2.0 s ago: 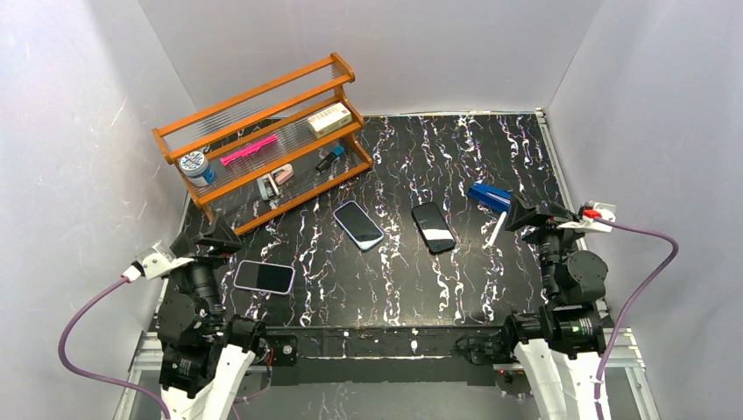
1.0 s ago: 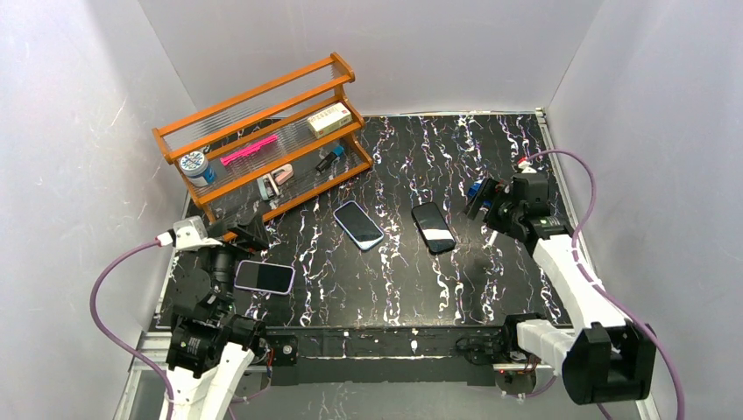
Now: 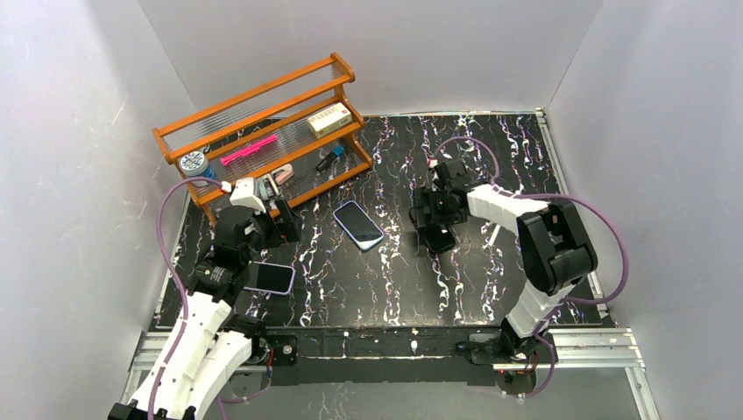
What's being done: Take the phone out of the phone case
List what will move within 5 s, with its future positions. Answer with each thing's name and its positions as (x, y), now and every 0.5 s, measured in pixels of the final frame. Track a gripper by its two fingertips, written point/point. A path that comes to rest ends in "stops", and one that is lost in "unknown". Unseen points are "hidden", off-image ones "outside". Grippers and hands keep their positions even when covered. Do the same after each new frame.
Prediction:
black phone: (433, 227) (427, 232) (420, 245) (404, 247) (396, 245) (390, 240) (370, 221) (366, 208) (363, 205) (356, 205) (348, 204)
black phone case: (433, 227) (427, 232) (420, 245) (404, 247) (396, 245) (390, 240) (370, 221) (366, 208) (363, 205) (356, 205) (348, 204)
robot's left gripper: (268, 224)/(301, 218) (282, 233)/(312, 225) (333, 240)/(361, 235) (359, 237)/(381, 229) (377, 235)/(389, 230) (385, 227)/(387, 226) (358, 204)/(358, 203) (356, 197)/(356, 195) (359, 191)/(359, 190) (364, 187)/(364, 185) (350, 190)/(350, 189)
robot's right gripper: (415, 226)/(443, 224) (410, 235)/(437, 228) (407, 244)/(429, 239) (391, 247)/(413, 242) (382, 248)/(402, 240) (377, 244)/(397, 234) (386, 228)/(405, 221) (383, 231)/(390, 228) (385, 227)/(385, 227) (379, 233)/(379, 233) (379, 241)/(384, 225)

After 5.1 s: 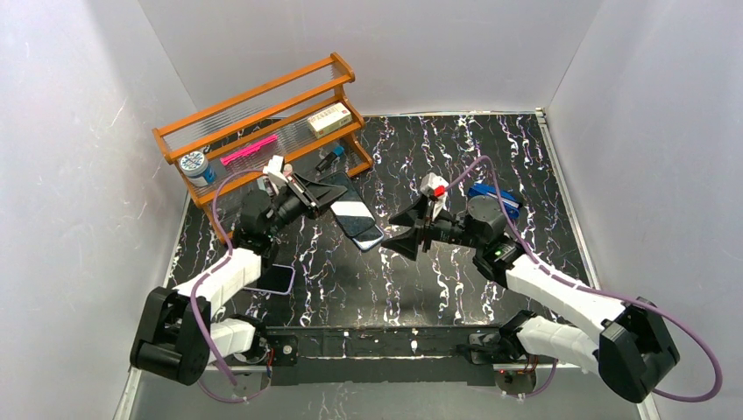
robot's left gripper: (347, 190)/(347, 189) (355, 197)/(355, 197) (354, 201)/(355, 200) (355, 201)/(355, 201) (355, 201)/(355, 201) (351, 197)/(352, 196) stops
robot's right gripper: (380, 242)/(387, 221) (373, 250)/(376, 230) (370, 254)/(367, 236) (365, 252)/(363, 242) (365, 251)/(364, 248) (362, 247)/(361, 244) (360, 245)/(357, 234) (363, 252)/(358, 236) (360, 246)/(356, 234) stops

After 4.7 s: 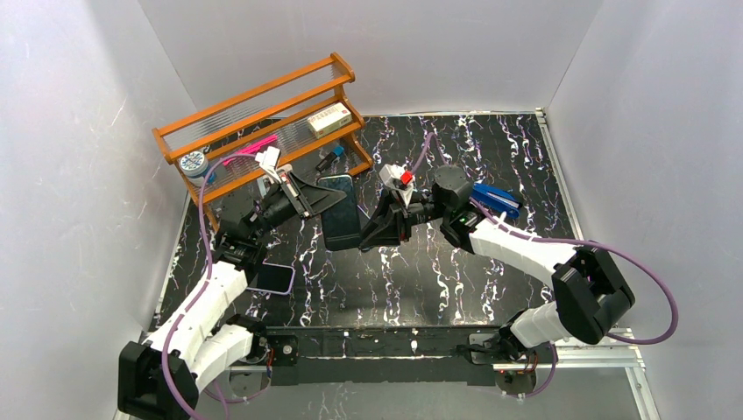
black phone: (339, 212) (341, 211) (343, 210) (344, 209) (344, 209) (351, 212) (364, 210) (377, 222) (392, 228) stops
black phone case: (339, 212) (341, 211) (343, 210) (344, 209) (344, 209) (351, 212) (365, 210) (379, 222) (394, 228) (399, 230) (400, 231)
robot's left gripper: (346, 193)/(346, 193) (348, 193)/(348, 192) (350, 191)/(350, 190) (348, 190)/(348, 188) (349, 190)/(349, 189) (356, 201)/(359, 197) (344, 200)/(362, 194) (354, 217)/(382, 227) (373, 225)/(393, 239) stops
robot's right gripper: (359, 244)/(357, 238) (359, 242)/(357, 236) (357, 239)/(356, 233) (357, 235)/(357, 232) (355, 222)/(356, 216) (359, 222)/(359, 222) (373, 220)/(373, 220) (384, 232)/(385, 233) (391, 235)/(392, 235) stops

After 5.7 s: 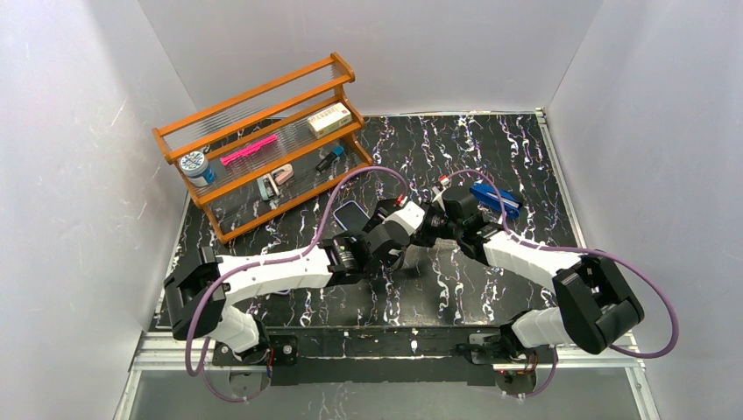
black phone: (396, 231) (398, 232) (399, 233) (398, 224) (394, 206) (392, 197) (389, 196) stops
black phone case: (402, 231) (412, 231) (418, 230) (428, 214) (439, 219) (444, 227) (445, 225) (431, 211) (416, 198) stops
robot's left gripper: (377, 229)/(391, 240) (379, 228)/(388, 234) (381, 238)/(383, 239) (378, 229)/(379, 230) (384, 207)/(385, 208) (387, 201)/(391, 204) (387, 197)/(405, 207) (349, 192)/(380, 194) (318, 211)/(349, 204) (311, 221)/(342, 213) (302, 226)/(334, 216)
robot's right gripper: (390, 234)/(391, 235) (393, 235)/(394, 235) (395, 238)/(395, 239) (429, 220)/(430, 220) (440, 223)/(441, 223) (453, 231)/(454, 232) (453, 232)/(453, 232) (440, 213)/(440, 213) (424, 205)/(424, 205) (419, 200)/(422, 201) (421, 198)/(438, 203)

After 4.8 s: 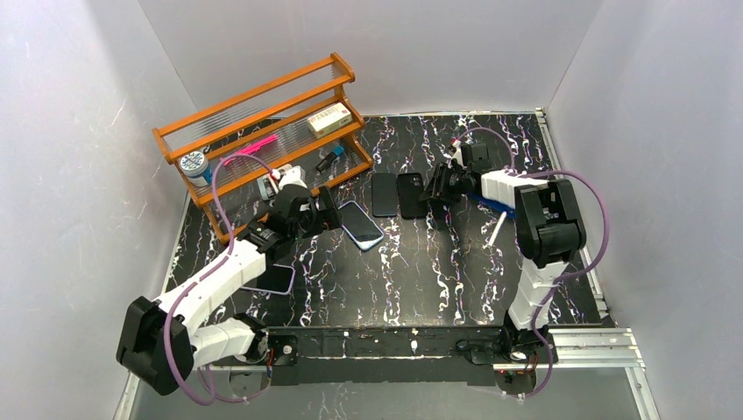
phone in light blue case: (359, 225) (359, 225) (359, 226) (359, 226) (359, 234) (359, 243) (359, 251) (358, 251) (358, 251) (354, 242) (358, 233)
robot's left gripper: (309, 223)/(340, 214) (293, 228)/(325, 217) (279, 230)/(312, 217) (276, 232)/(309, 219) (285, 232)/(317, 219) (306, 242)/(331, 226) (328, 243)/(349, 227) (342, 249)/(355, 239) (351, 246)/(353, 245) (349, 236)/(351, 234) (355, 220)/(357, 219)
robot's right gripper: (421, 198)/(430, 201) (387, 214)/(412, 210) (357, 239)/(381, 226) (351, 241)/(373, 225) (353, 238)/(369, 225) (356, 254)/(377, 245) (352, 260)/(371, 256) (350, 262)/(368, 259) (350, 262)/(367, 259) (366, 246)/(385, 241) (381, 246)/(393, 242)

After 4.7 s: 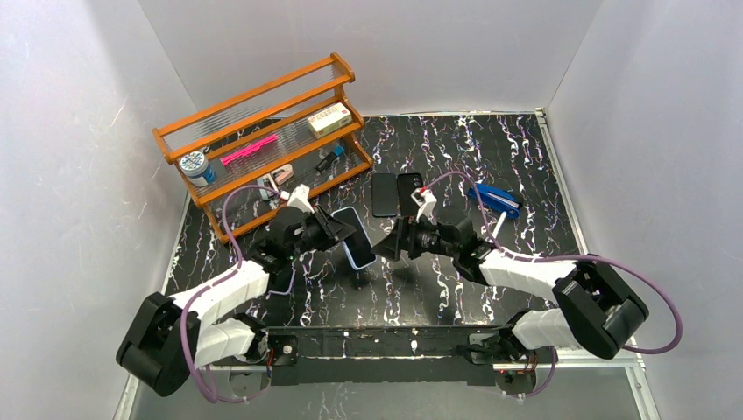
phone in light blue case: (354, 238) (360, 230) (366, 224) (369, 226) (366, 219) (365, 222) (364, 224) (363, 225) (362, 225) (359, 223) (356, 228)
robot's left gripper: (351, 229)/(353, 228) (359, 221)/(360, 220) (367, 215)/(368, 214) (372, 216)/(372, 215) (371, 209)/(372, 208) (370, 212)/(370, 213) (368, 212)/(369, 213) (368, 212)/(368, 213) (368, 215)/(369, 216) (368, 215)/(368, 215) (362, 219)/(362, 219)
robot's right gripper: (372, 248)/(389, 243) (381, 253)/(389, 247) (383, 253)/(383, 247) (385, 258)/(385, 254) (382, 250)/(381, 246) (385, 255)/(382, 240) (380, 263)/(376, 246) (377, 263)/(373, 251) (375, 259)/(374, 258) (367, 238)/(367, 238) (374, 243)/(375, 229)

